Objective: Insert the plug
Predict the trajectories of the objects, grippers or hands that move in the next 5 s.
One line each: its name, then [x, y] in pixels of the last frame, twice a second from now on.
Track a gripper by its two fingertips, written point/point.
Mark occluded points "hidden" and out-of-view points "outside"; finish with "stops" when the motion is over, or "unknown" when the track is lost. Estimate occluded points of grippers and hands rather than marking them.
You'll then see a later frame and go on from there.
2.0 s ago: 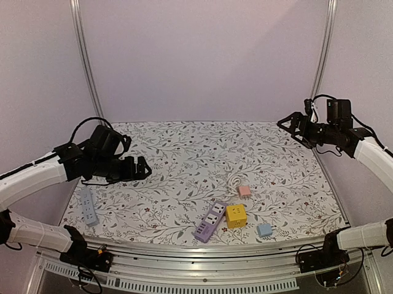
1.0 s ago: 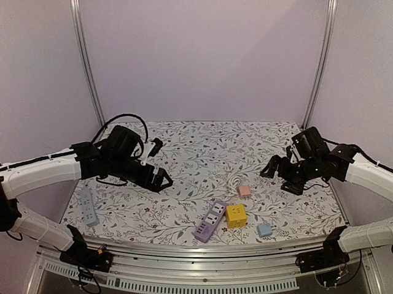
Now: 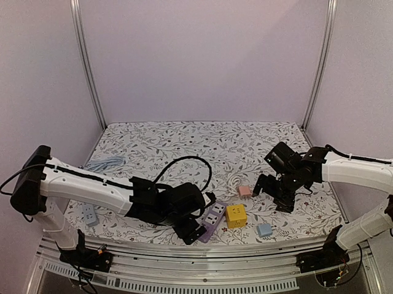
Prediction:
purple power strip: [210, 221] hidden [210, 216] [185, 192] [180, 189] stops
pink plug adapter: [244, 192] [244, 192] [252, 190] stops
yellow cube socket: [236, 216] [236, 216] [251, 225] [251, 225] [251, 225] [251, 225] [239, 225] stops
coiled white cord: [233, 183] [233, 183] [241, 183] [226, 178] [220, 172] stops
robot's left gripper: [186, 212]/[203, 234] [200, 220]/[211, 239] [193, 217]/[199, 228] [169, 195]/[177, 204] [162, 191]/[173, 203] [160, 190]/[174, 205] [159, 184]/[174, 199] [159, 182]/[175, 197] stops
robot's right gripper: [253, 195]/[276, 208] [256, 208]/[279, 221] [253, 217]/[276, 228] [248, 216]/[271, 226] [261, 219]/[285, 230] [269, 228]/[289, 234] [248, 222]/[268, 226] [253, 224]/[269, 226] [250, 224]/[266, 224] [254, 225]/[270, 224] [254, 230]/[269, 229]

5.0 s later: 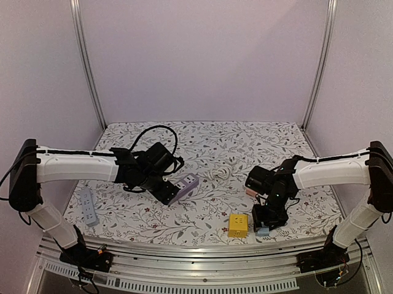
light blue plug adapter: [262, 230] [260, 227] [258, 222] [246, 196] [226, 176] [218, 173] [212, 172] [210, 173] [210, 173] [205, 172] [187, 177]
robot's left gripper: [159, 181]/[175, 195] [159, 179]/[175, 193] [164, 167]/[180, 181] [171, 149]/[184, 168] [186, 157]/[190, 181] [197, 154]/[200, 179] [205, 155]/[207, 178] [207, 162]/[208, 181] [208, 165]/[209, 178] [204, 163]/[206, 177] [187, 170]/[189, 183]
robot's right gripper: [255, 230]/[269, 229] [257, 230]/[267, 230] [253, 221]/[263, 221] [241, 191]/[252, 192] [221, 173]/[231, 176] [213, 170]/[223, 173] [207, 169]/[217, 172] [206, 170]/[216, 174] [205, 170]/[216, 173] [198, 167]/[223, 175] [214, 155]/[241, 164]

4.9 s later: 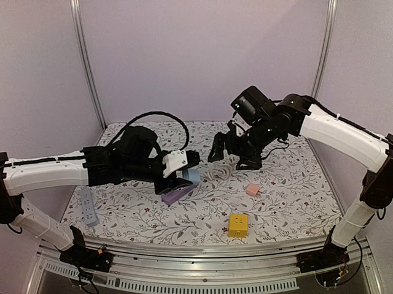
light blue plug adapter: [191, 176] [176, 179] [166, 175] hidden [171, 183] [171, 184] [176, 181] [179, 180] [179, 182] stops
robot's left gripper: [190, 170]/[192, 184] [174, 174]/[177, 187] [169, 168]/[173, 177] [158, 167]/[165, 175] [165, 182]/[176, 182] [166, 187]/[177, 182] [173, 184]/[182, 177] [174, 184]/[184, 178] [174, 185]/[183, 179] stops
robot's right gripper: [209, 161]/[236, 169] [219, 157]/[246, 166] [219, 161]/[246, 170] [213, 167]/[241, 174] [218, 171]/[245, 178] [235, 177]/[262, 183] [243, 172]/[269, 176] [254, 164]/[278, 170] stops

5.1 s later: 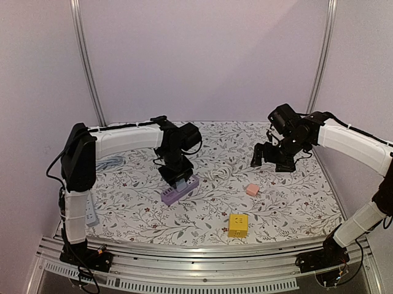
purple power strip: [180, 190] [177, 190] [172, 191] [167, 191] stops
light blue plug adapter: [180, 184] [178, 185] [172, 186] [167, 186] stops
coiled white cord: [220, 172] [218, 174] [214, 175] [211, 176] stops
robot's left gripper: [175, 187]/[185, 182] [172, 187]/[182, 182] [165, 188]/[176, 185] [161, 188]/[172, 185] [160, 188]/[171, 185] [154, 185]/[176, 177] [150, 164]/[175, 157] [129, 138]/[155, 133] [131, 139]/[154, 136] [131, 126]/[152, 124] [134, 122]/[152, 121]
robot's right gripper: [252, 165]/[276, 170] [252, 166]/[276, 171] [252, 167]/[275, 172] [251, 167]/[275, 173] [252, 168]/[275, 175] [252, 168]/[275, 176] [253, 167]/[277, 176] [255, 170]/[278, 179] [249, 179]/[271, 178] [244, 183]/[259, 170] [249, 198]/[260, 181]

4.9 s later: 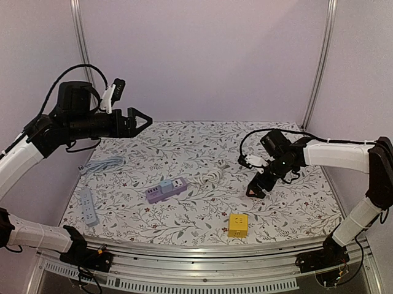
pink plug adapter: [252, 190] [252, 190] [252, 190] [252, 190] [252, 190] [252, 189] [252, 188] [253, 182] [250, 171] [239, 159] [217, 151]
robot's left gripper: [133, 122]/[152, 121] [136, 123]/[153, 122] [140, 122]/[158, 120] [144, 119]/[161, 116] [148, 121]/[165, 116] [150, 122]/[168, 117] [152, 123]/[170, 118] [151, 126]/[170, 121] [140, 143]/[161, 137] [125, 146]/[145, 138] [137, 153]/[152, 144]
robot's right gripper: [247, 195]/[259, 178] [252, 197]/[262, 180] [251, 195]/[260, 180] [254, 197]/[261, 184] [252, 195]/[259, 183] [252, 194]/[258, 185] [252, 193]/[256, 186] [251, 187]/[256, 180] [250, 172]/[256, 167] [238, 164]/[245, 159] [208, 158]/[215, 151]

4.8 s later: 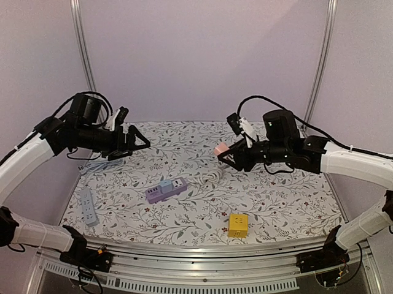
pink plug adapter: [222, 151] [207, 151] [195, 151] [189, 152] [186, 154] [186, 155] [185, 155] [185, 155] [184, 155] [184, 154] [182, 153]
robot's left gripper: [133, 152]/[150, 144] [145, 149]/[158, 139] [166, 146]/[174, 134] [177, 150]/[182, 140] [179, 152]/[183, 144] [183, 157]/[187, 151] [183, 158]/[186, 154] [184, 158]/[187, 154] [186, 159]/[188, 155] [185, 158]/[188, 154] [182, 155]/[186, 153]
robot's right gripper: [219, 158]/[226, 152] [198, 158]/[205, 151] [193, 159]/[200, 150] [187, 159]/[193, 149] [184, 163]/[189, 151] [183, 163]/[189, 151] [183, 163]/[189, 151] [184, 163]/[189, 151] [183, 164]/[188, 151] [181, 163]/[198, 138] [199, 169]/[219, 146]

